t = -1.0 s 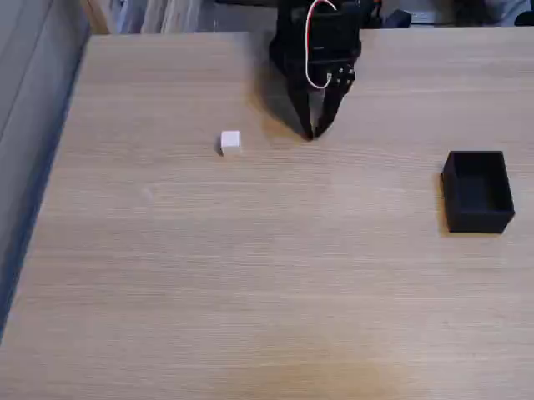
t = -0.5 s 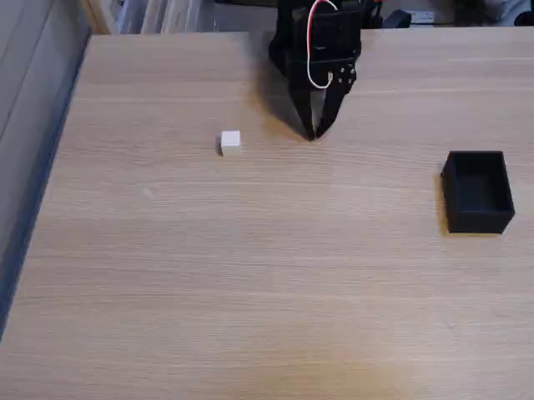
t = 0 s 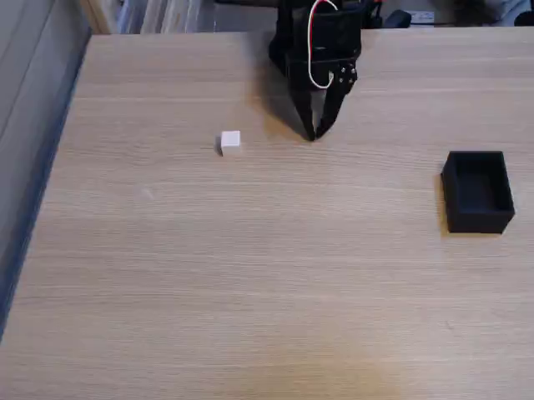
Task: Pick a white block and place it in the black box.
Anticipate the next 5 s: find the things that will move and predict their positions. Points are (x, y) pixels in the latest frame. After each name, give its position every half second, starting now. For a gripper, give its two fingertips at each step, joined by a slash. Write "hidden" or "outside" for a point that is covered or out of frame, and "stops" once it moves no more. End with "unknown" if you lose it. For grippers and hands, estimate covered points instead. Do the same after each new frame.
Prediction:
white block: (231, 143) (231, 143) (231, 143) (231, 143) (231, 143) (231, 143) (231, 143) (230, 143) (228, 143) (226, 143) (301, 133)
gripper: (316, 138)/(316, 138) (316, 138)/(316, 138) (314, 138)/(314, 138) (309, 139)/(309, 139) (285, 122)/(299, 123) (250, 115)/(280, 115) (221, 128)/(256, 129) (217, 136)/(252, 137) (217, 151)/(249, 152) (219, 151)/(232, 151) (245, 131)/(258, 129)

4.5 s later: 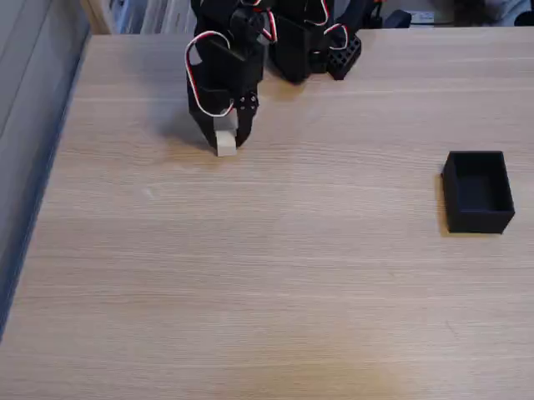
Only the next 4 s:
white block: (226, 143) (301, 133) (377, 122) (440, 119) (453, 146) (465, 172) (473, 188) stops
gripper: (219, 151)/(232, 151) (245, 131)/(258, 129) (347, 119)/(362, 115) (450, 124)/(464, 117) (500, 148)/(515, 142) (494, 155)/(523, 145) (414, 144)/(414, 144) (324, 136)/(324, 136) (310, 138)/(310, 138)

